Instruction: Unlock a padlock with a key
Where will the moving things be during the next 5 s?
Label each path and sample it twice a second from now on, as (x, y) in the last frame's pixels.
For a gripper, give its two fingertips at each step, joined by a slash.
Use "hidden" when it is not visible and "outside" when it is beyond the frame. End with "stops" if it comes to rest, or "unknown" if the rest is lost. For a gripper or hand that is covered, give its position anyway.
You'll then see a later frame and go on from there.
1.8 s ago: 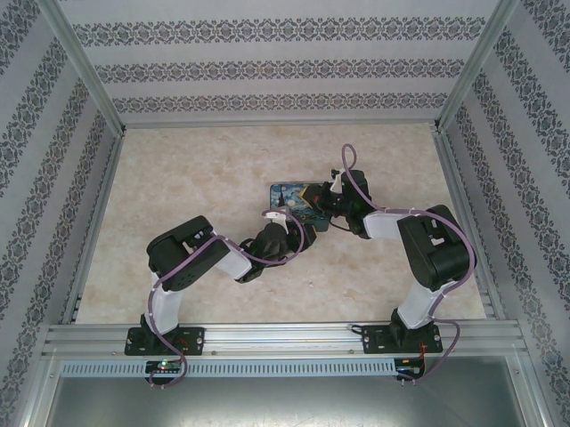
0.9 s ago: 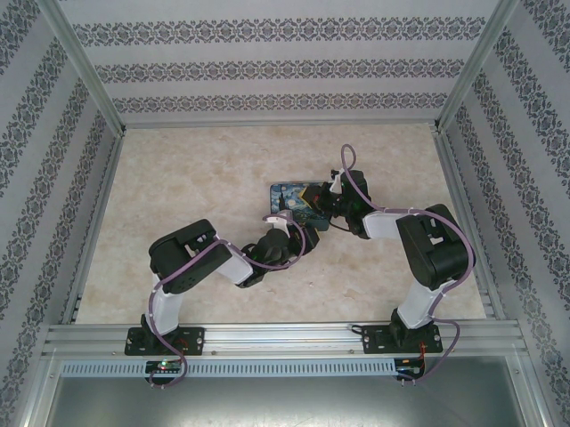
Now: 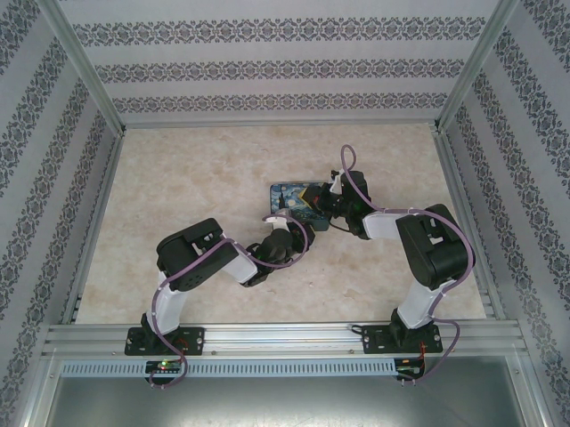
small silver key: hidden hidden (309, 229) (306, 241) (307, 243) (307, 238) stops
robot's left gripper: (309, 229)/(313, 228) (305, 231)/(306, 231) (293, 232)/(294, 231) (296, 227)/(297, 227) stops
robot's right gripper: (300, 194)/(300, 194) (302, 190)/(302, 190) (314, 213)/(314, 213) (309, 244)/(310, 244) (311, 243)/(312, 243) (311, 238)/(311, 239) stops

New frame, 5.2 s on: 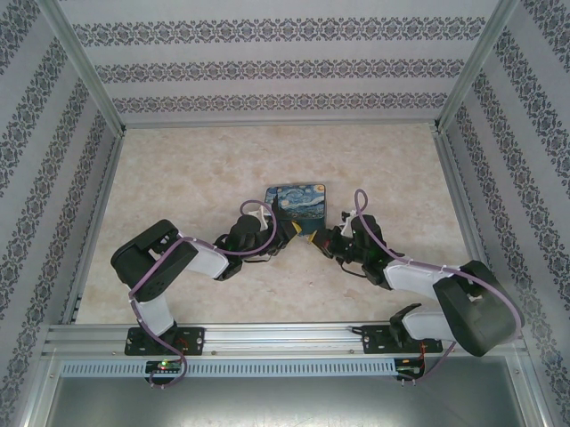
blue Starry Night tin box: (296, 209) (296, 208) (295, 203) (294, 199) (294, 197) (294, 198) (296, 200) (296, 207) (293, 210) stops
small blue padlock: (301, 234) (301, 232) (301, 226) (301, 219) (303, 217) (306, 218) (307, 222) hidden hidden hidden hidden
small silver key: (308, 236) (304, 232) (305, 226) (306, 219) (307, 214) (309, 214) (315, 226) (321, 235) (318, 236) (316, 228) (313, 218)
robot's left gripper: (300, 229)/(300, 228) (299, 227)/(300, 226) (299, 224)/(300, 223) (302, 213)/(302, 212) (301, 211)/(302, 209) (305, 215)/(305, 213) (309, 215)/(309, 214) (304, 227)/(305, 226) (296, 237)/(301, 235) (288, 235)/(304, 229) (302, 218)/(308, 212)
robot's right gripper: (309, 237)/(309, 238) (307, 233)/(307, 233) (307, 229)/(307, 229) (310, 217)/(310, 218) (310, 212)/(310, 212) (309, 208)/(309, 208) (315, 222)/(315, 222) (322, 233)/(322, 233) (320, 233)/(321, 233) (320, 223)/(320, 223) (315, 205)/(315, 206)

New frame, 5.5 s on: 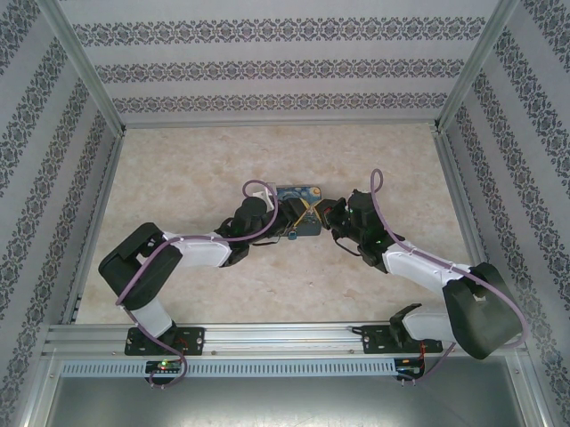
small silver key: (311, 208) (310, 209) (310, 209) (310, 209) (311, 209) (313, 202) (315, 191) (313, 189) (310, 196) (311, 200) (312, 200)
robot's right gripper: (314, 205)/(314, 205) (313, 205)/(313, 206) (312, 206)/(313, 206) (313, 205)/(313, 206) (313, 205)/(313, 206) (331, 189)/(334, 201) (321, 181)/(324, 187) (316, 187)/(319, 191) (311, 193)/(313, 197) (311, 198)/(312, 200) (313, 200)/(313, 201)

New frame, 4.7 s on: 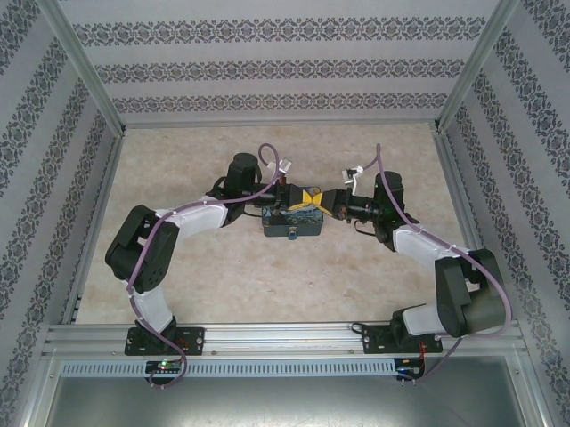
robot's left gripper: (311, 199)/(311, 199) (312, 199)/(312, 199) (312, 199)/(312, 199) (311, 198)/(311, 198) (289, 202)/(296, 194) (291, 233)/(304, 231) (286, 241)/(302, 242) (287, 241)/(302, 246) (288, 235)/(304, 240) (296, 232)/(311, 235) (296, 231)/(310, 230)

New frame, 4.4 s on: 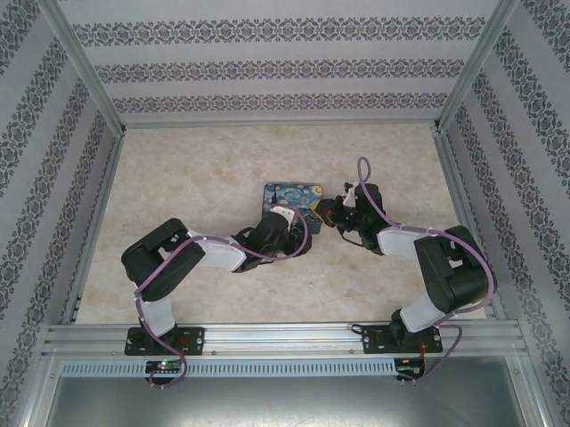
robot's left gripper: (296, 232)/(311, 236) (296, 231)/(310, 231) (298, 231)/(308, 229) (298, 231)/(307, 228) (299, 232)/(307, 229) (299, 230)/(307, 226) (299, 232)/(305, 228) stops

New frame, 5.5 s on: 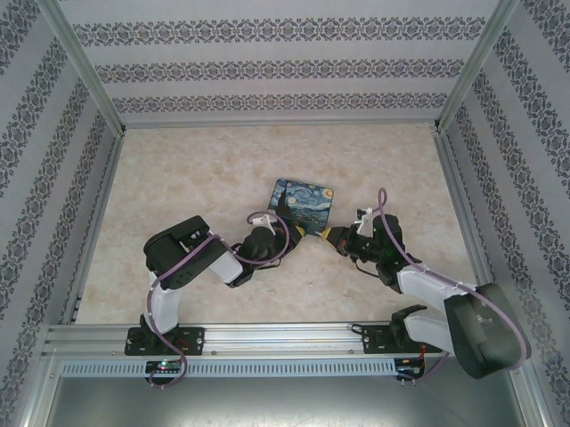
small blue padlock: hidden hidden hidden (313, 233) (313, 233) (313, 231) (314, 228) (315, 224) (315, 220) stops
small silver key: (317, 233) (320, 240) (321, 246) (319, 240) (317, 235) (317, 231) (318, 227) (318, 222) (319, 217) stops
robot's left gripper: (302, 231)/(303, 230) (304, 234)/(305, 233) (308, 231)/(308, 230) (311, 228)/(311, 228) (311, 228)/(311, 228) (311, 228)/(311, 228) (312, 227)/(312, 227) (314, 218)/(314, 218) stops
robot's right gripper: (322, 234)/(322, 234) (322, 248)/(322, 248) (323, 244)/(323, 245) (322, 240)/(322, 240) (321, 235)/(322, 235) (321, 233)/(321, 234) (321, 230)/(321, 231) (323, 220)/(323, 220) (323, 216)/(323, 216) stops

